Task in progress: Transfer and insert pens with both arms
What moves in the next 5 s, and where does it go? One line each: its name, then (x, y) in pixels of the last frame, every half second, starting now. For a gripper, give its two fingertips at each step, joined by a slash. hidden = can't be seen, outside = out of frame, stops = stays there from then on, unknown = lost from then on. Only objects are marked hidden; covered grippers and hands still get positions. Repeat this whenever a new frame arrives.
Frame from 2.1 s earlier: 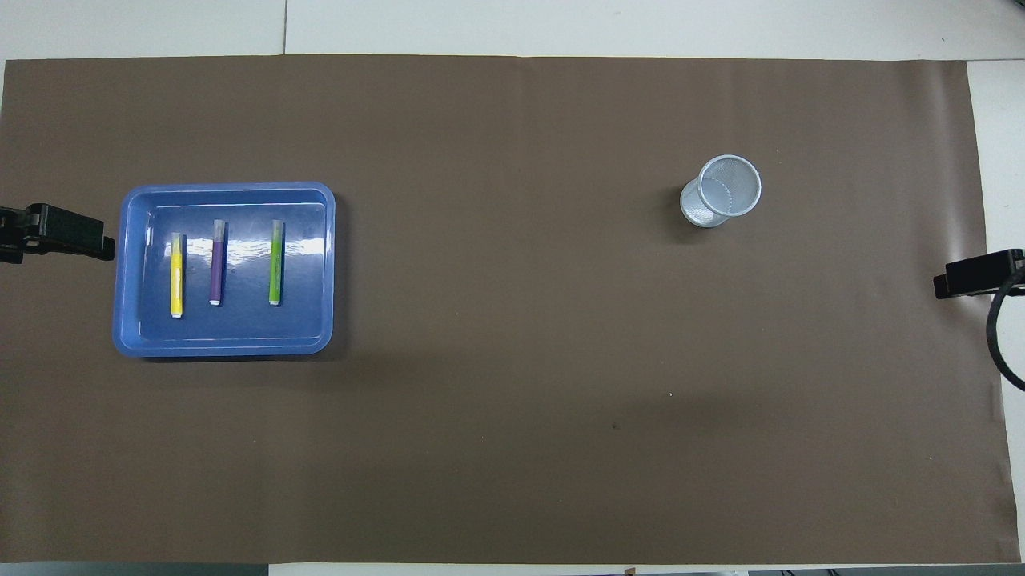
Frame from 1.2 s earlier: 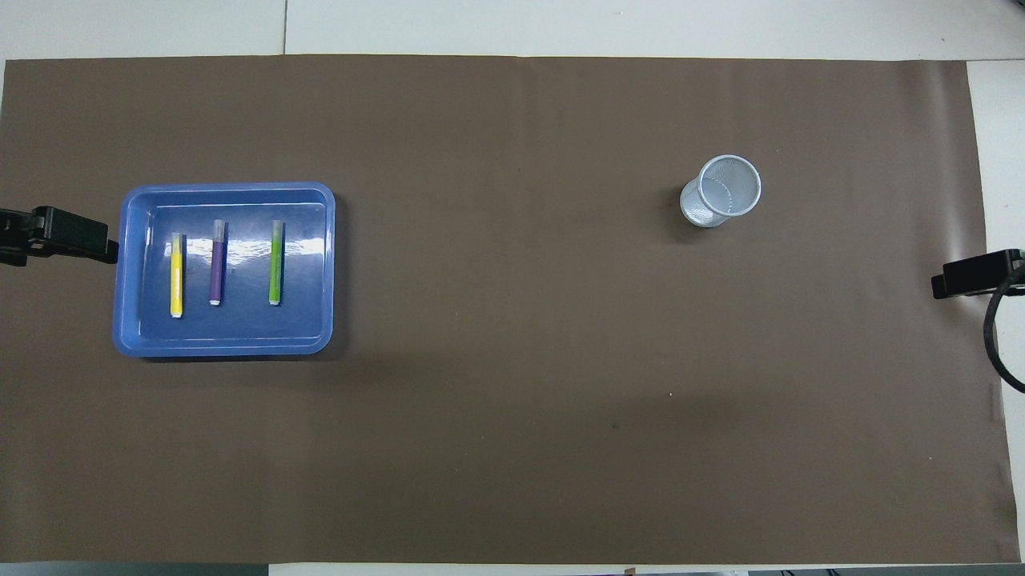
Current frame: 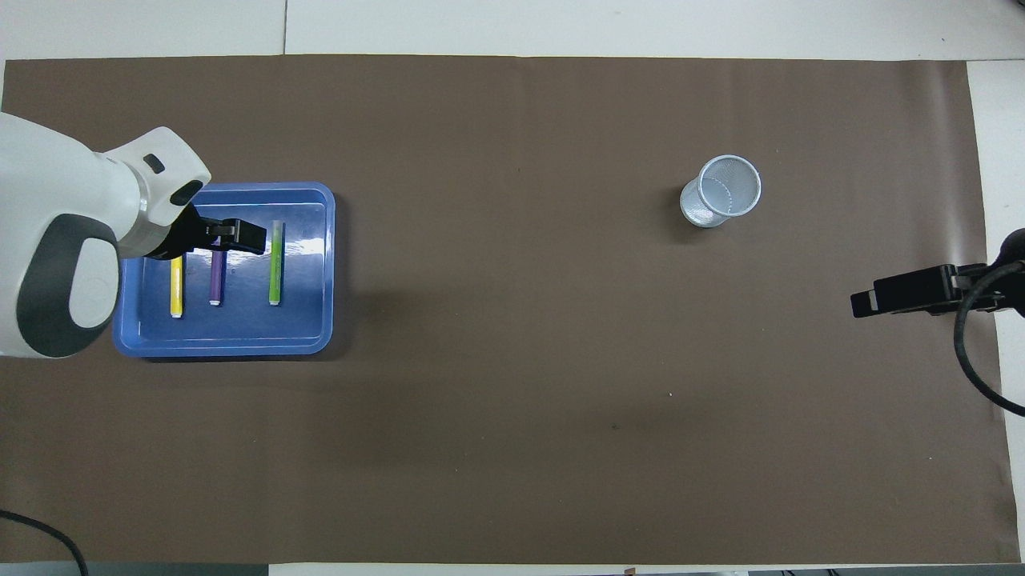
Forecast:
green pen: (275, 264) (275, 264) (275, 264) (275, 264) (268, 262) (268, 258) (361, 241) (443, 240) (496, 258) stops
robot's left gripper: (249, 245)/(183, 243) (295, 245)/(240, 244) (297, 250)/(246, 249) (288, 252)/(258, 251) (275, 249)/(266, 249) (260, 238)/(250, 242) (348, 224)/(342, 233) (439, 227)/(436, 238) (483, 244)/(480, 256) stops
robot's right gripper: (929, 304)/(858, 305) (856, 315)/(800, 307) (759, 302)/(710, 291) (672, 294)/(632, 273) (632, 293)/(588, 270) (599, 287)/(568, 252) (555, 291)/(524, 254) (547, 286)/(518, 252) (530, 275)/(508, 250) (530, 274)/(508, 250) (523, 267)/(516, 258)

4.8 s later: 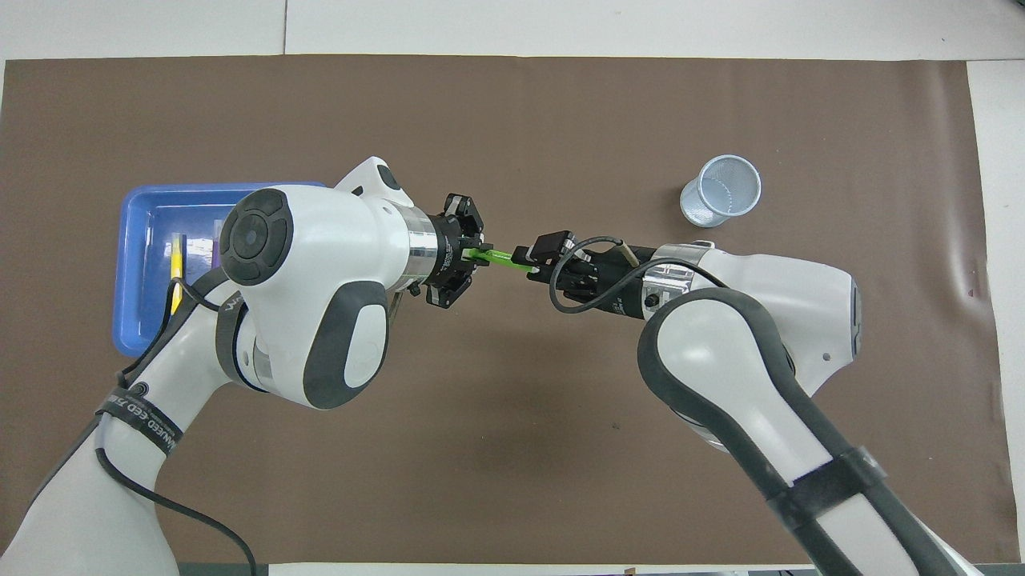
green pen: (498, 258) (498, 255) (503, 254) (634, 222) (717, 194) (726, 187) (721, 195) (724, 194) hidden hidden (729, 181)
purple pen: (218, 264) (218, 264) (218, 264) hidden (218, 264) (218, 264) (218, 264) (221, 264) (257, 259) (294, 255) (393, 237)
robot's left gripper: (486, 246)/(483, 257) (483, 242)/(480, 253) (483, 229)/(471, 268) (429, 217)/(387, 263) (312, 218)/(257, 235) (222, 239)/(165, 238) (248, 262)/(196, 257) (228, 263)/(213, 261) (220, 257)/(210, 257) (311, 239)/(303, 246) (405, 223)/(402, 234)
robot's right gripper: (527, 271)/(511, 254) (523, 266)/(516, 258) (525, 263)/(517, 257) (693, 220)/(681, 219) (753, 174)/(740, 178) (752, 177)/(740, 183) (752, 190)/(740, 195) (777, 175)/(732, 198) (707, 207)/(650, 211) (611, 241)/(566, 213) (567, 255)/(537, 214)

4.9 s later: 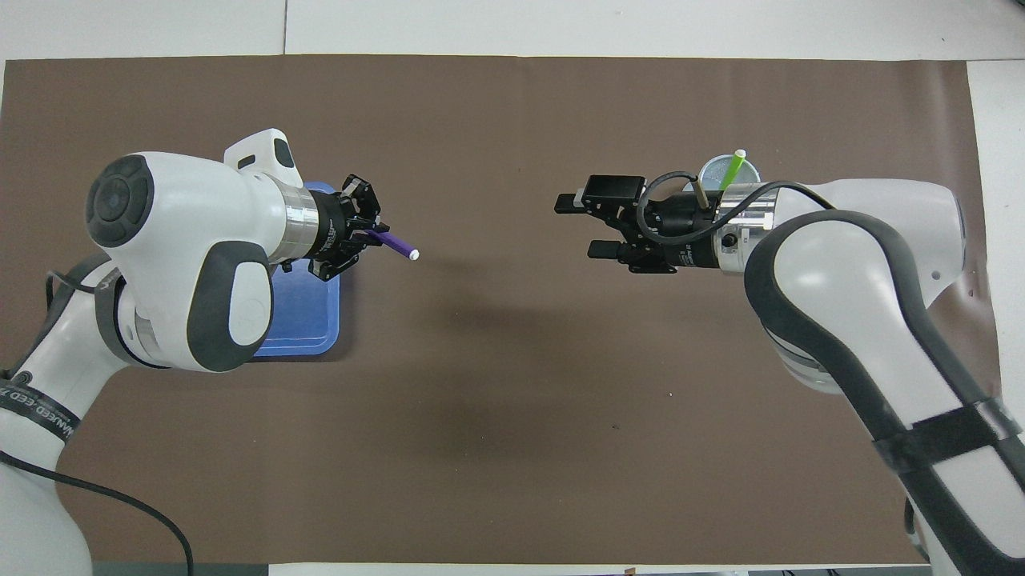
purple pen: (383, 237) (470, 235) (494, 246) (495, 246) (495, 249) (496, 247) (497, 246) (517, 242) (670, 214) (753, 188) (736, 188)
robot's left gripper: (396, 224)/(392, 234) (463, 222)/(462, 233) (483, 233)/(482, 245) (484, 236)/(482, 248) (489, 237)/(487, 249) (490, 236)/(488, 248) (489, 234)/(487, 246) (482, 215)/(466, 261) (410, 214)/(364, 255) (285, 240)/(232, 258) (208, 263)/(151, 263)
robot's right gripper: (576, 252)/(546, 211) (520, 276)/(489, 238) (518, 264)/(500, 241) (524, 257)/(511, 239) (517, 259)/(503, 242) (517, 257)/(504, 242) (513, 254)/(506, 245) (525, 248)/(518, 241) (715, 201)/(704, 201) (779, 167)/(767, 174) (753, 175)/(742, 182)

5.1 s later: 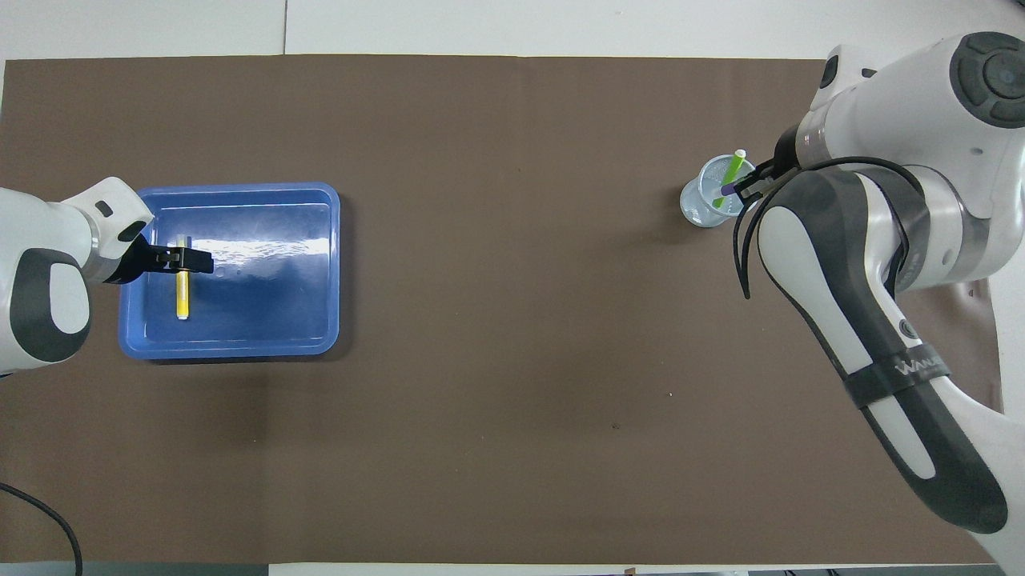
yellow pen: (183, 277) (183, 277) (183, 277) (188, 276) (216, 270) (293, 257) (391, 241) (467, 221) (478, 238) stops
robot's left gripper: (207, 264)/(151, 263) (214, 270)/(161, 270) (214, 271)/(165, 272) (192, 266)/(183, 266) (209, 258)/(199, 260) (309, 234)/(300, 241) (409, 215)/(403, 226) (458, 205)/(455, 217) (467, 221)/(463, 232) stops
robot's right gripper: (752, 177)/(741, 184) (763, 168)/(721, 194) (680, 205)/(625, 203) (575, 231)/(529, 196) (521, 243)/(478, 200) (506, 254)/(466, 212) (503, 263)/(469, 223) (502, 271)/(469, 234) (505, 260)/(479, 228) (506, 254)/(484, 227) (505, 246)/(496, 235)

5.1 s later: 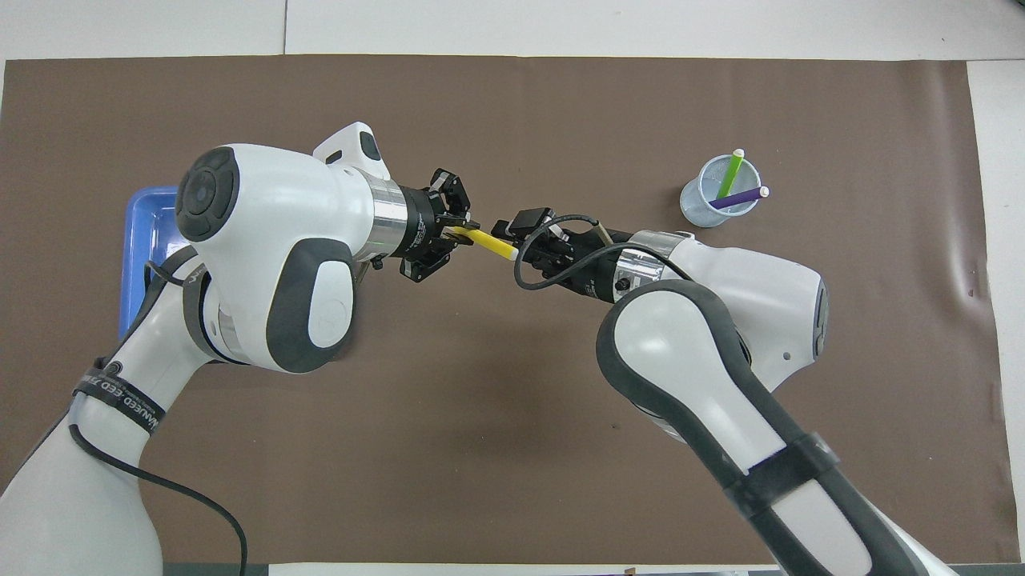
yellow pen: (484, 240) (484, 240) (479, 238) (480, 238) (559, 235) (741, 199) (730, 185) (726, 198) (717, 195) stops
robot's left gripper: (470, 221)/(466, 233) (472, 223)/(468, 235) (470, 222)/(466, 233) (471, 221)/(466, 235) (466, 197)/(433, 252) (343, 203)/(288, 239) (200, 221)/(132, 240) (148, 242)/(66, 253) (105, 266)/(16, 270) (102, 266)/(14, 268) (106, 256)/(19, 257)
robot's right gripper: (505, 245)/(497, 236) (505, 250)/(491, 231) (497, 248)/(490, 239) (497, 248)/(490, 240) (600, 235)/(589, 233) (769, 189)/(756, 195) (757, 170)/(745, 178) (755, 188)/(741, 196) (788, 176)/(734, 211) (877, 174)/(809, 216) (952, 208)/(874, 253)

